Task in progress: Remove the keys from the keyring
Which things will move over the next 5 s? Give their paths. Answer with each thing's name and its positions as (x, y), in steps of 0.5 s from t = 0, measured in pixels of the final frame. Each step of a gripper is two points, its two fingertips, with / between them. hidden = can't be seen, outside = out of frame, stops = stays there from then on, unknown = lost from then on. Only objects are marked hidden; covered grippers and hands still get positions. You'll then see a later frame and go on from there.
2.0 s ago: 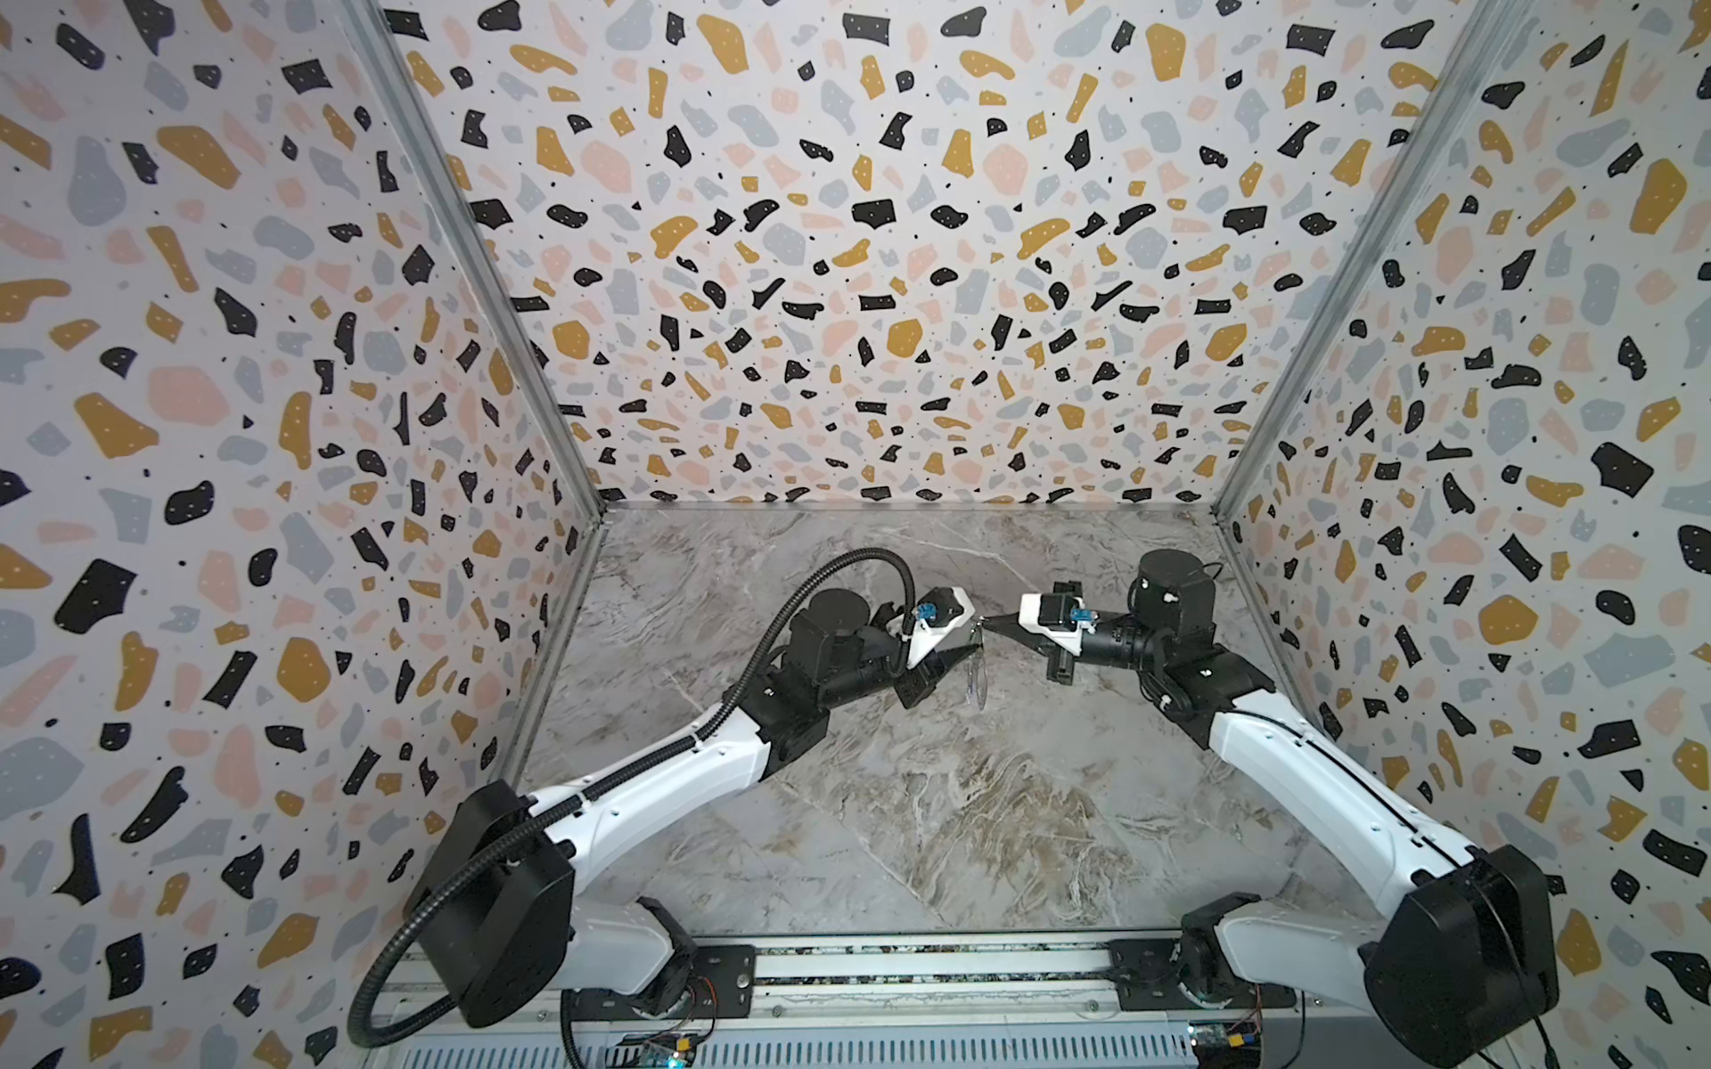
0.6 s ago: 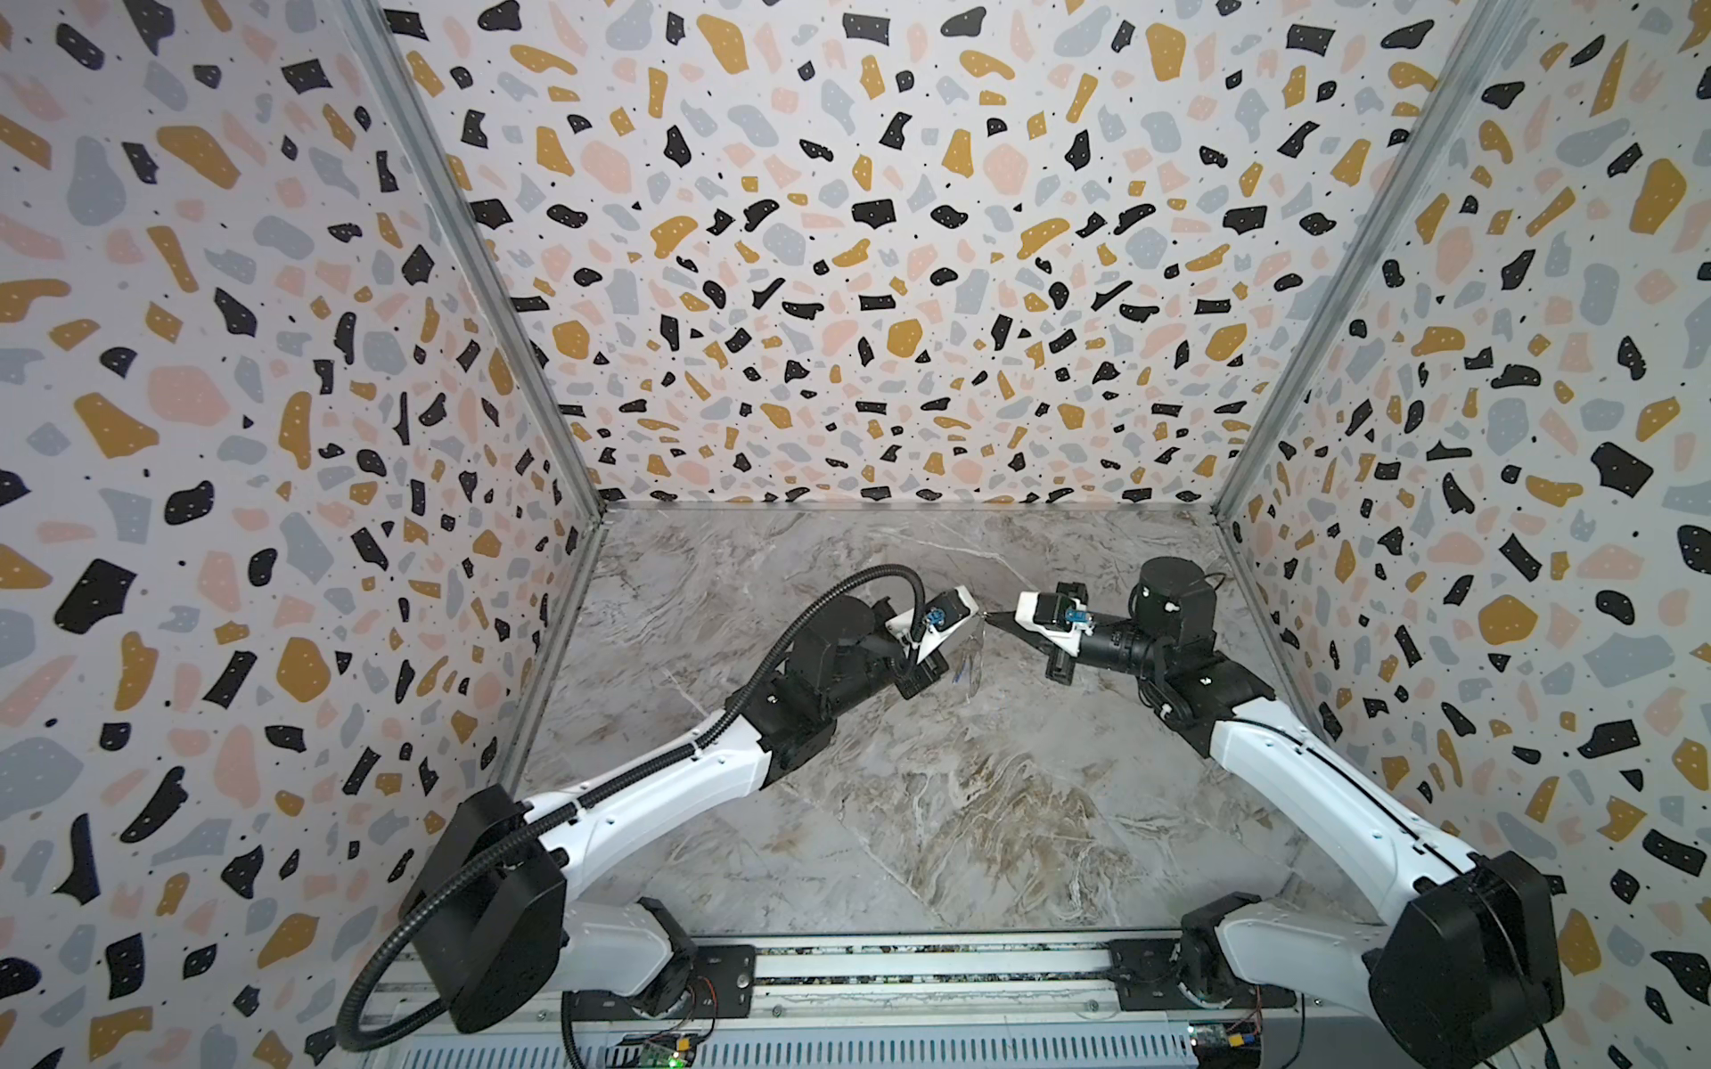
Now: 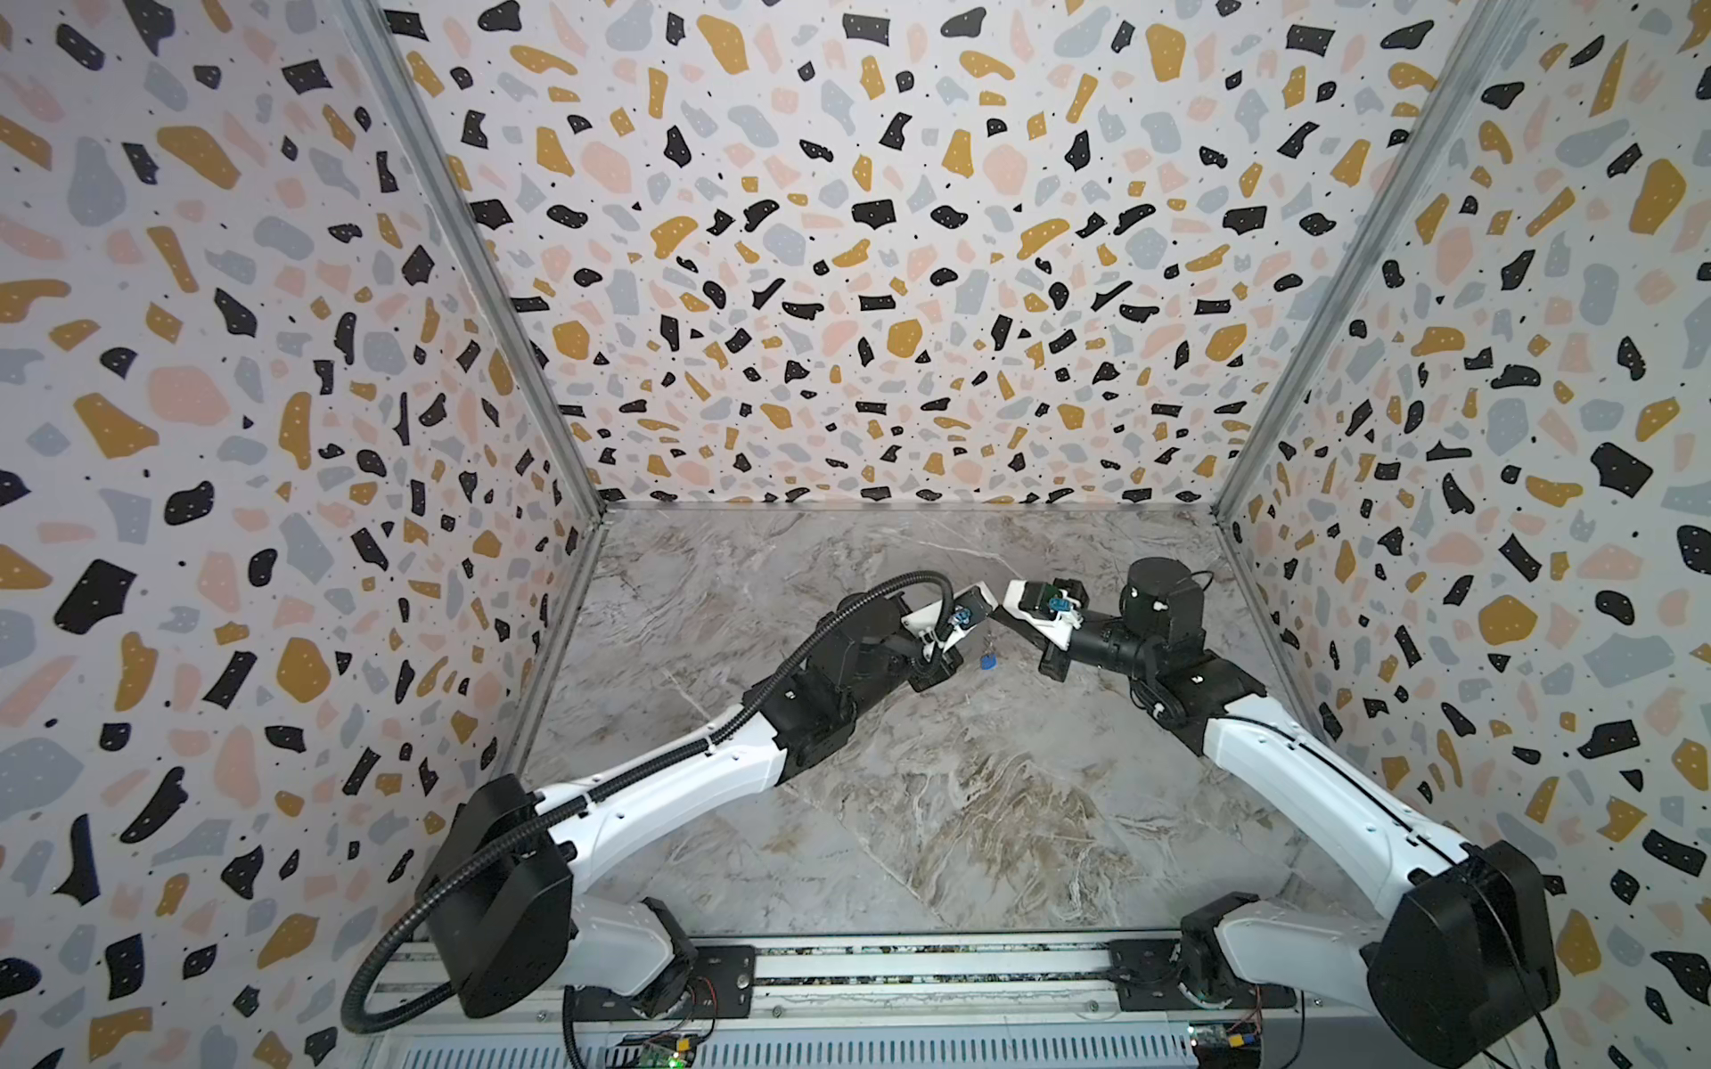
metal keyring plate: (973, 636) (973, 628) (971, 622) (970, 620) (969, 618) (966, 609) (965, 607) (980, 600) (982, 614) (978, 628) (973, 629)
key with blue tag: (987, 657) (981, 663) (970, 651) (967, 655) (966, 654) (963, 637) (962, 633) (990, 610) (987, 630) (975, 655) (971, 660)
robot's left gripper: (960, 603)/(960, 604) (956, 596)/(956, 597) (953, 586)/(954, 587) (954, 588)/(954, 588) (952, 588)/(952, 588) (942, 584)/(943, 585) (942, 587)/(942, 587) (892, 561)/(916, 583) (941, 580)/(956, 604) (958, 603)/(969, 626) (963, 600)/(980, 630)
robot's right gripper: (988, 609)/(988, 608) (981, 596)/(982, 596) (976, 586)/(976, 586) (970, 593)/(970, 593) (970, 591)/(970, 590) (969, 570)/(970, 570) (967, 569)/(967, 569) (994, 562)/(994, 562) (997, 588)/(997, 587) (992, 599)/(992, 599) (982, 603)/(982, 603)

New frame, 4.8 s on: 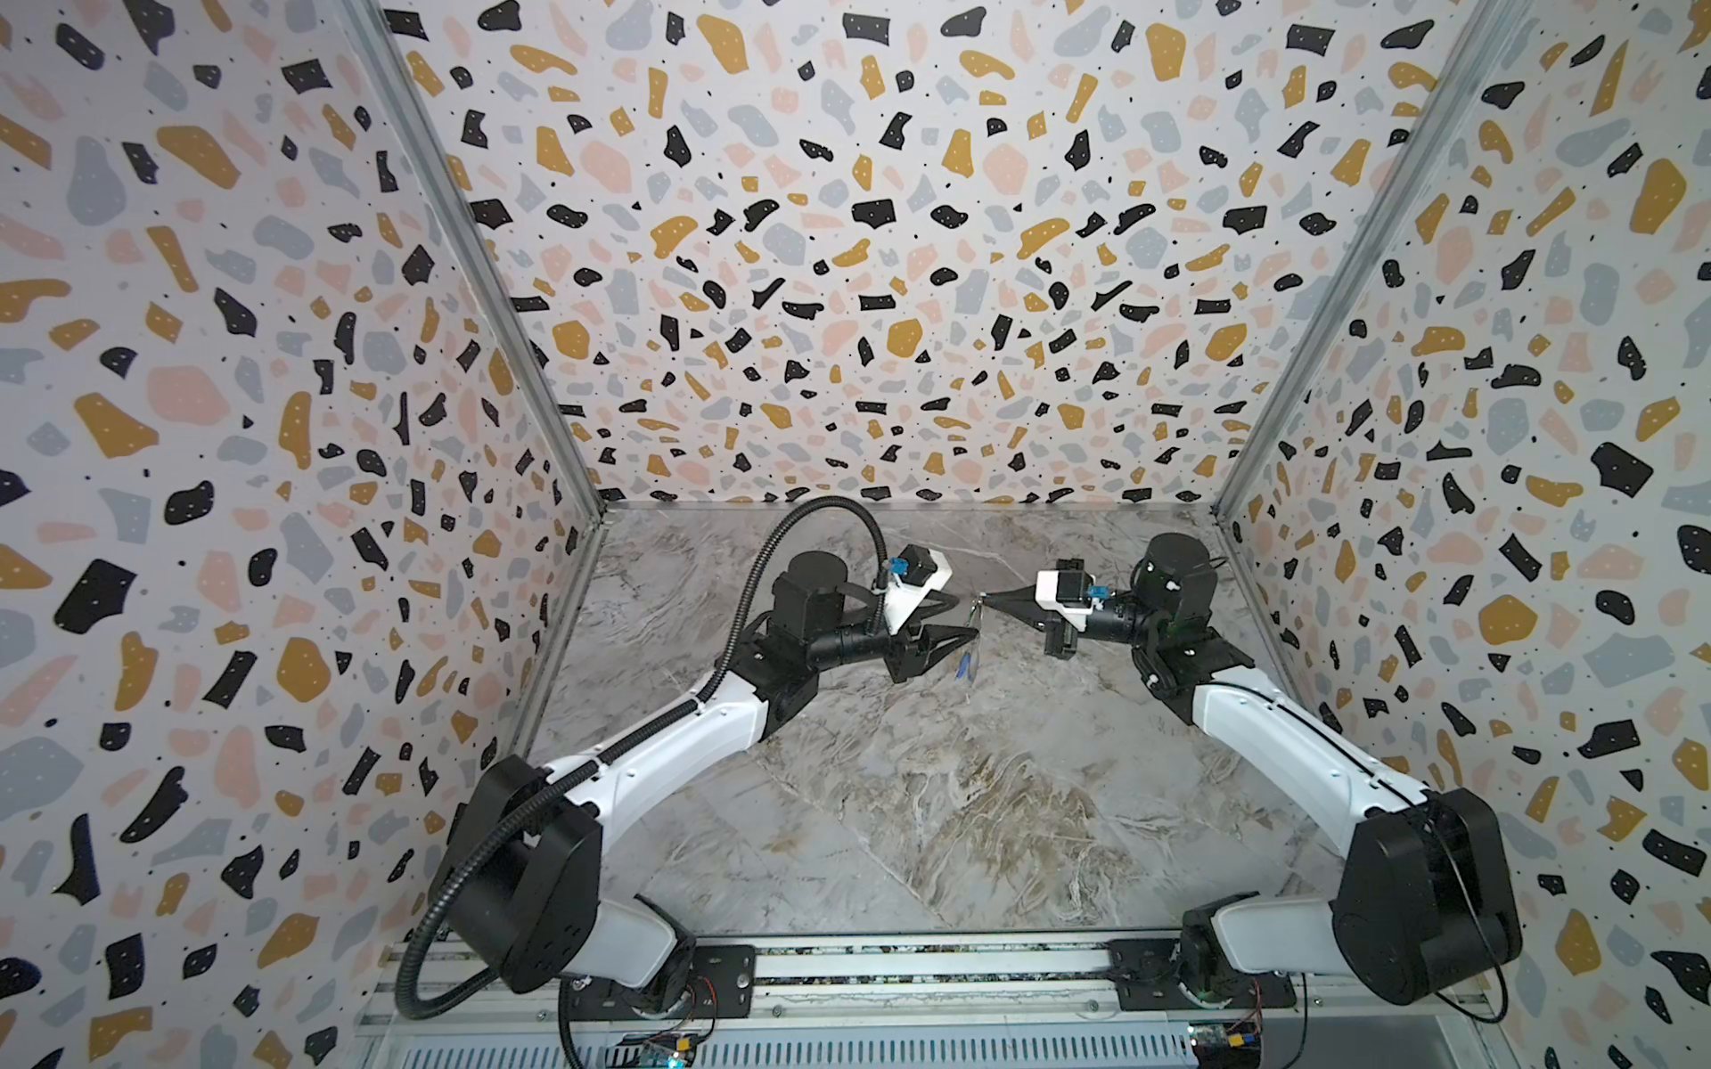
robot's left gripper: (958, 603)/(974, 633) (959, 599)/(973, 619) (959, 599)/(968, 613) (964, 604)/(965, 605) (963, 594)/(969, 601) (962, 593)/(963, 593) (951, 585)/(952, 585) stops

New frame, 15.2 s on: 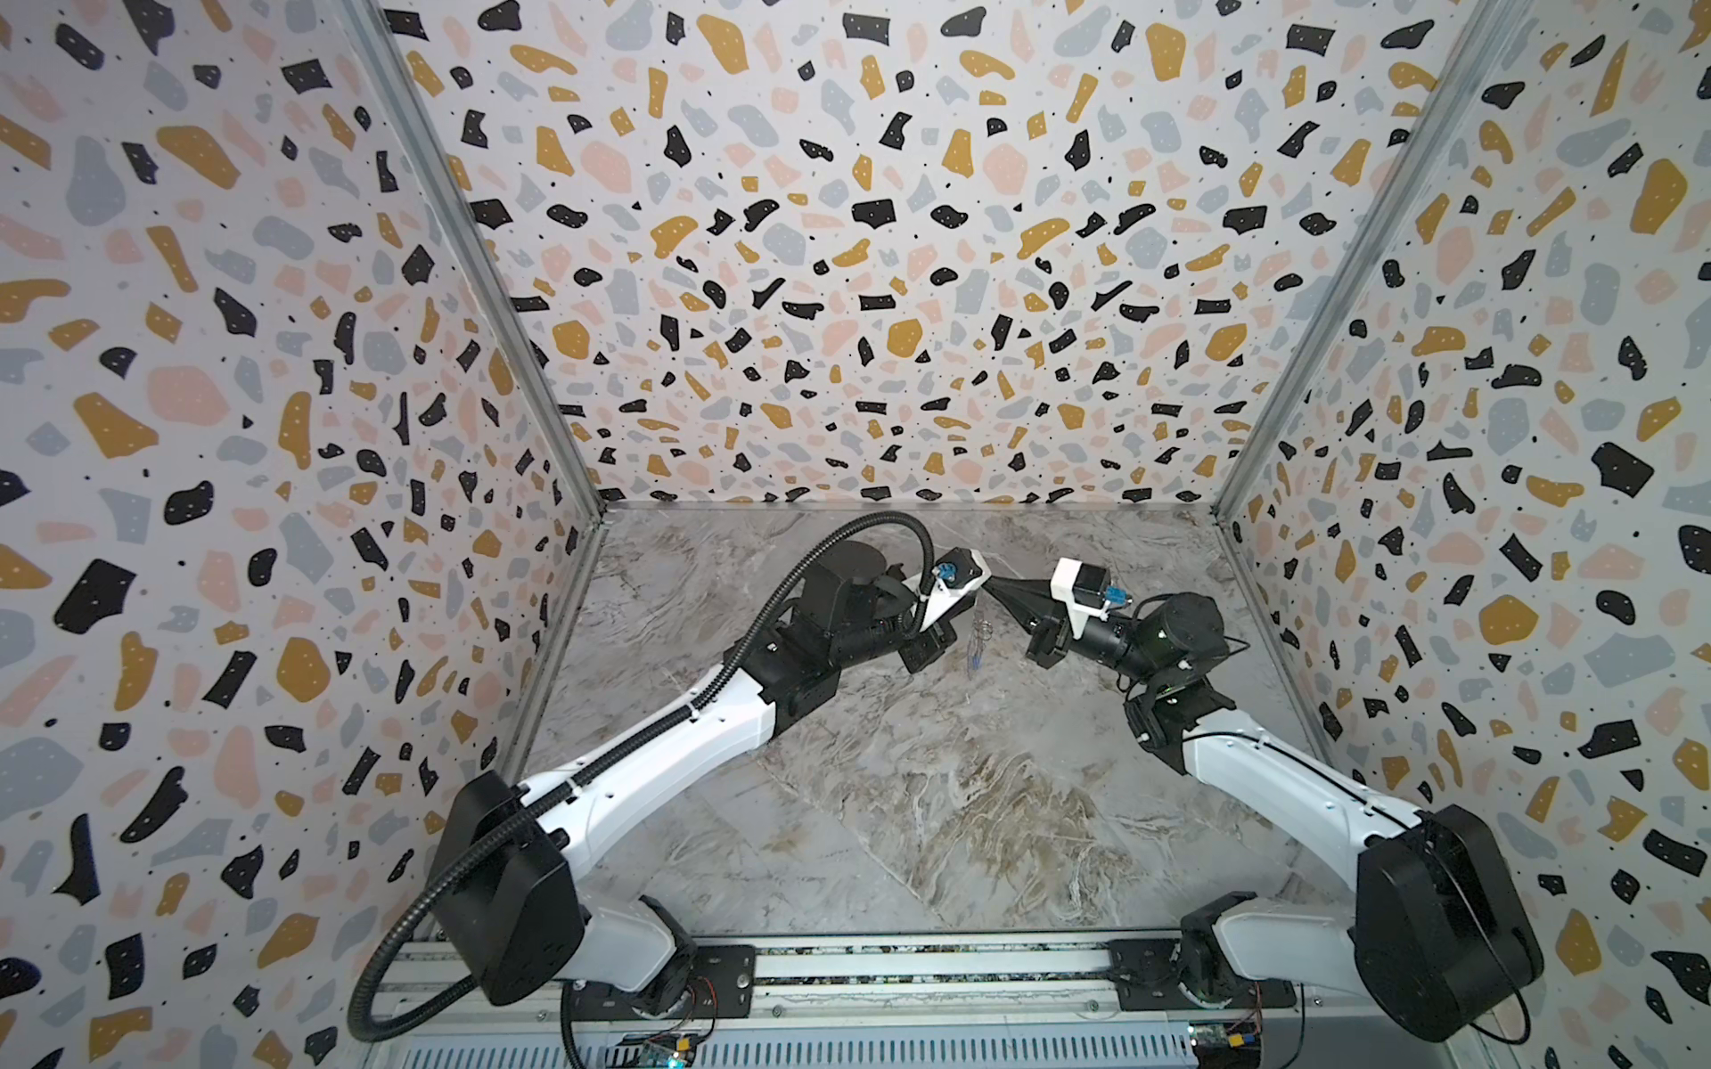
key with blue tag: (976, 652) (971, 657) (966, 662) (967, 663) (975, 667) (961, 657) stops
key with green tag: (968, 609) (963, 620) (958, 631) (959, 632) (967, 631) (957, 624) (948, 635) stops
robot's left gripper: (971, 599)/(971, 600) (910, 577)/(928, 604) (941, 572)/(952, 595) (955, 588)/(963, 608) (969, 602)/(972, 608) (964, 593)/(964, 594) (957, 603)/(957, 603) (955, 614)/(955, 615) (955, 615)/(955, 615) (956, 615)/(956, 616) (952, 596)/(958, 622)
robot's right gripper: (985, 581)/(985, 581) (984, 589)/(984, 588) (980, 601)/(980, 601) (979, 603)/(979, 603) (979, 606)/(979, 606) (993, 601)/(1001, 581) (973, 609)/(980, 591) (968, 609)/(972, 597) (966, 611)/(970, 599) stops

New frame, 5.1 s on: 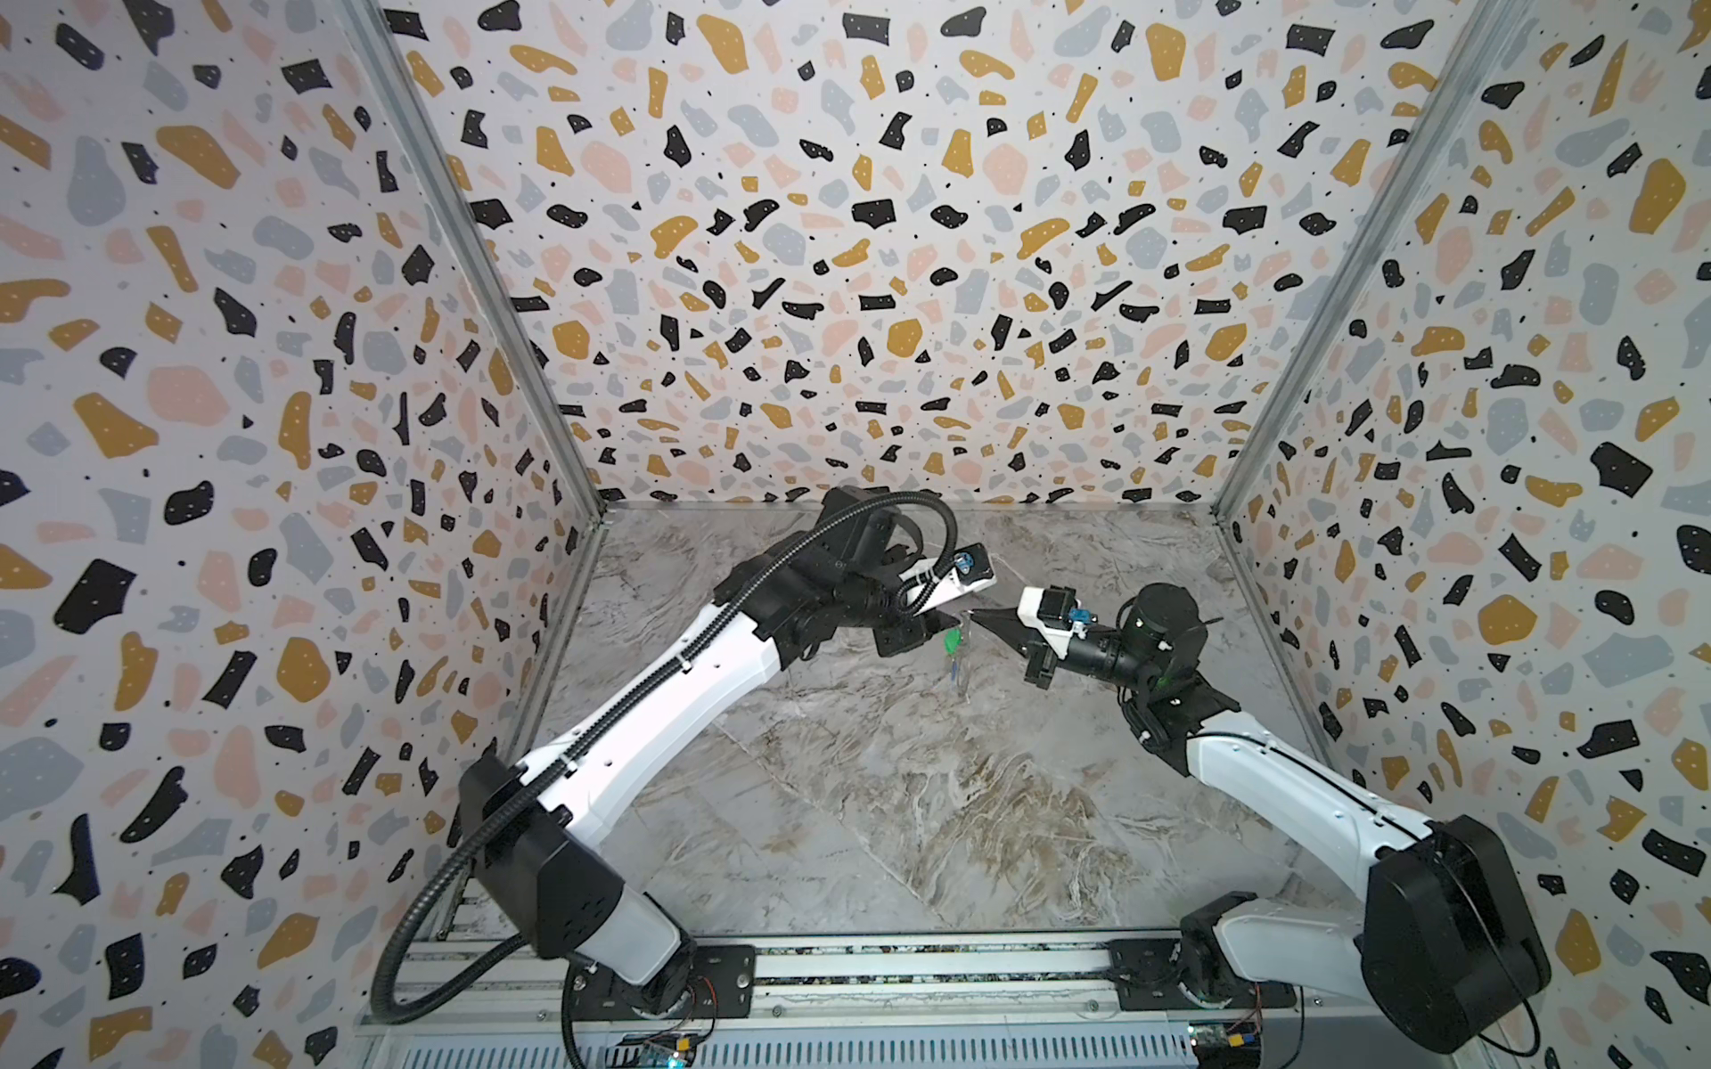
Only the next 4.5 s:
metal keyring plate: (957, 641) (965, 636) (967, 632) (968, 629) (968, 627) (968, 626) (969, 625) (973, 628) (1000, 644) (987, 644)
key with blue tag: (957, 665) (962, 671) (962, 665) (964, 660) (967, 657) (969, 656) (977, 654) (973, 655) hidden (1024, 673)
robot's left gripper: (947, 590)/(955, 622) (934, 600)/(953, 636) (947, 603)/(968, 632) (944, 595)/(970, 625) (943, 591)/(974, 619) (938, 589)/(972, 614) (946, 598)/(958, 607) (959, 606)/(960, 607) (981, 616)/(983, 617) (976, 625)/(977, 626)
robot's right gripper: (973, 614)/(974, 614) (979, 603)/(979, 603) (981, 599)/(981, 598) (984, 593)/(984, 592) (985, 590)/(985, 590) (985, 588)/(985, 587) (986, 585)/(986, 585) (984, 589)/(984, 589) (987, 591)/(987, 590) (998, 589)/(998, 589)

